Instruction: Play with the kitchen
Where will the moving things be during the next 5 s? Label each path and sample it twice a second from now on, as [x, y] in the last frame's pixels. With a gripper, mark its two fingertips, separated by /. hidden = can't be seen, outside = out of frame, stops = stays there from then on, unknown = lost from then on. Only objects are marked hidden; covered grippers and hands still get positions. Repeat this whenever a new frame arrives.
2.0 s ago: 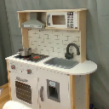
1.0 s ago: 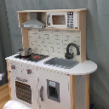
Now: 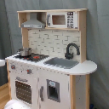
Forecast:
gripper: outside/[6, 60] [0, 53]/[7, 54] [4, 49]/[11, 49] [9, 45]/[16, 45] [15, 40]/[22, 40] [21, 37]/[29, 37] [28, 34]/[35, 34] [33, 30]/[41, 30] [37, 28]/[44, 28] [41, 28]/[48, 28] [42, 26]/[50, 26]

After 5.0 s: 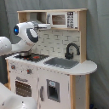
white toy microwave door: [62, 20] [62, 20] [62, 20] [62, 20] [62, 20] [62, 20] [62, 20] [62, 20] [61, 20] [60, 20] [60, 20]
gripper: [42, 26]/[50, 26] [44, 24]/[52, 25] [46, 23]/[53, 23] [50, 23]/[50, 23] [50, 24]/[50, 24] [46, 23]/[53, 24] [43, 24]/[50, 24] [47, 24]/[47, 24] [47, 24]/[47, 24] [46, 24]/[46, 24] [45, 25]/[45, 25]

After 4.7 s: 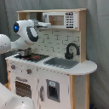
gripper: [46, 25]/[46, 25] [45, 25]/[45, 25] [44, 25]/[44, 25] [37, 24]/[45, 24] [27, 18]/[36, 19] [23, 17]/[32, 18] [23, 17]/[31, 19] [23, 18]/[32, 21] [24, 19]/[32, 22] [23, 20]/[31, 24] [23, 20]/[30, 25]

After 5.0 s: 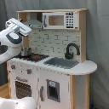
gripper: [23, 20]/[30, 25] [22, 21]/[29, 26] [21, 21]/[28, 27] [20, 21]/[27, 28] [20, 20]/[26, 28] [21, 18]/[27, 27] [24, 18]/[29, 27] [28, 18]/[33, 27] [32, 17]/[36, 27] [34, 18]/[38, 28] [36, 23]/[36, 23]

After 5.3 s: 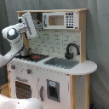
gripper: [40, 22]/[40, 22] [42, 21]/[42, 21] [40, 20]/[40, 20] [44, 19]/[44, 19] [46, 20]/[46, 20] [47, 23]/[47, 23] [48, 25]/[48, 25] [47, 26]/[47, 26] [48, 26]/[48, 26] [50, 25]/[50, 25] [48, 26]/[48, 26]

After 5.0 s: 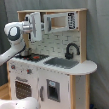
gripper: [48, 26]/[48, 26] [46, 21]/[47, 27] [45, 18]/[47, 30] [34, 18]/[37, 28] [23, 20]/[27, 29] [14, 26]/[20, 34] [9, 34]/[14, 42] [5, 44]/[11, 51] [4, 51]/[10, 59] [5, 56]/[11, 63] [6, 61]/[11, 68]

